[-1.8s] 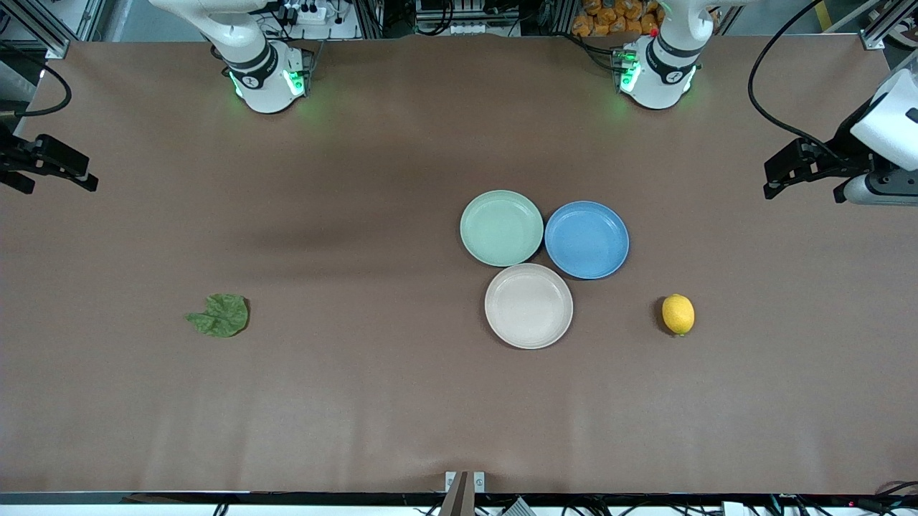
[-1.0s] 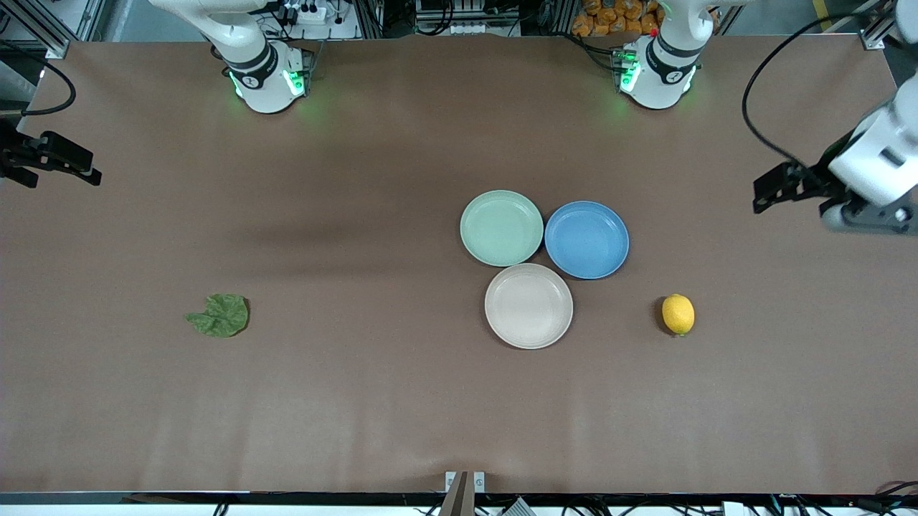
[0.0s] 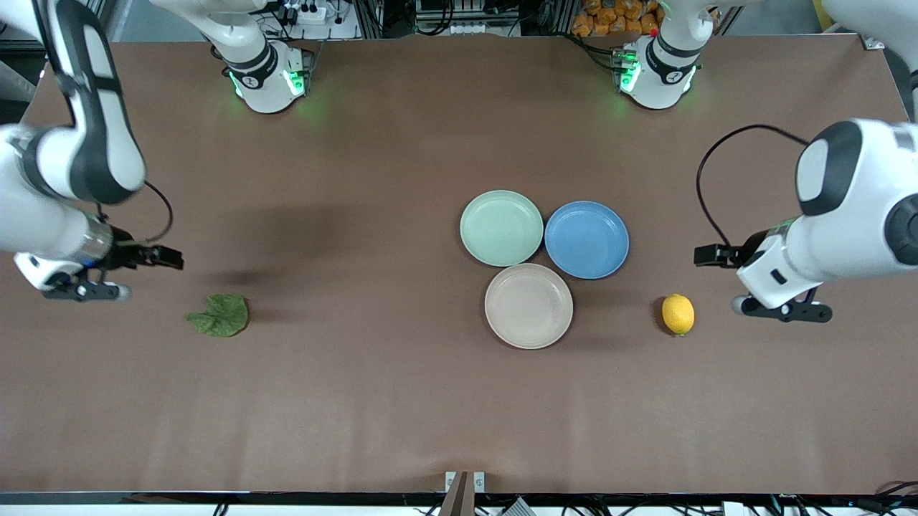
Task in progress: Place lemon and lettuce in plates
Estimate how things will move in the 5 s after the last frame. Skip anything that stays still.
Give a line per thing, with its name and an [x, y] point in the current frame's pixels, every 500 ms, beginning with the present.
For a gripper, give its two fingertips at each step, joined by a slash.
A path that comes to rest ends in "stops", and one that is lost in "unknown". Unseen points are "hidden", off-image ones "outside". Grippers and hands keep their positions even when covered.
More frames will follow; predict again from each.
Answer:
green lettuce leaf: [219, 315] [219, 315] [219, 317] [225, 321] [259, 303] [354, 270] [471, 225] [490, 234] [503, 240] stops
yellow lemon: [678, 314] [678, 314] [678, 314] [678, 314] [678, 314] [678, 314] [677, 314] [673, 320] [651, 321] [590, 311] [544, 305]
robot's left gripper: [699, 262]/[748, 267] [681, 287]/[725, 290] [681, 291]/[721, 292] [685, 295]/[724, 295] [674, 305]/[712, 301] [658, 310]/[695, 307] [657, 318]/[693, 315] [660, 321]/[685, 319] [654, 338]/[680, 335] [589, 332]/[615, 327] [525, 308]/[550, 301]
robot's right gripper: [138, 265]/[180, 266] [176, 302]/[213, 303] [197, 313]/[221, 313] [214, 318]/[216, 318] [250, 301]/[252, 301] [348, 266]/[350, 266] [467, 219]/[469, 220] [494, 204]/[501, 206] [466, 214]/[501, 224] [331, 235]/[374, 253] [196, 272]/[246, 283]

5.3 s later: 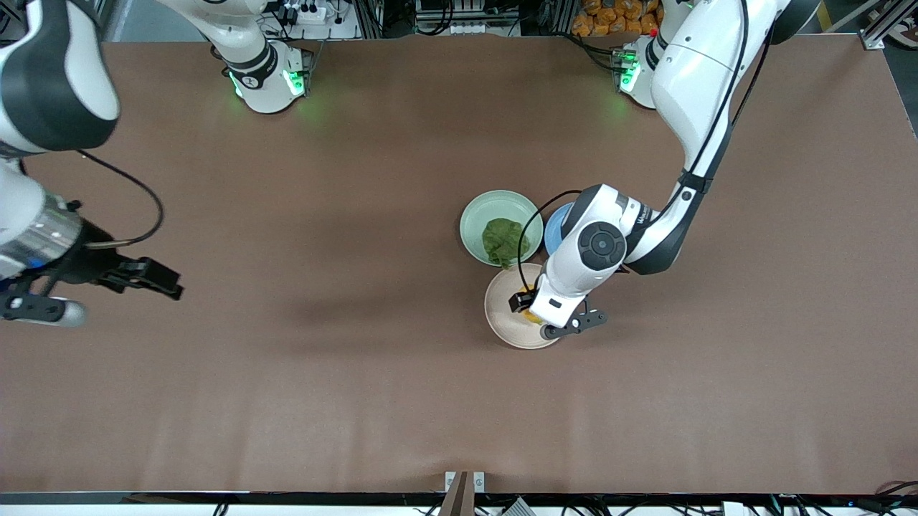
robot's left gripper: [519, 308]/[551, 298] [550, 329]/[585, 314] [640, 358]/[666, 331] [653, 321]/[680, 295] [647, 281]/[676, 257] [646, 259]/[677, 239] [670, 252]/[714, 244] [718, 222]/[774, 220] [745, 206]/[806, 205] [764, 183]/[827, 184] [758, 180]/[821, 182]
robot's right gripper: [124, 287]/[176, 294] [72, 284]/[127, 289] [43, 273]/[102, 278] outside/[52, 255] outside/[42, 237] [13, 205]/[74, 206] [51, 192]/[109, 190] [58, 193]/[117, 190] [70, 191]/[129, 186] stops

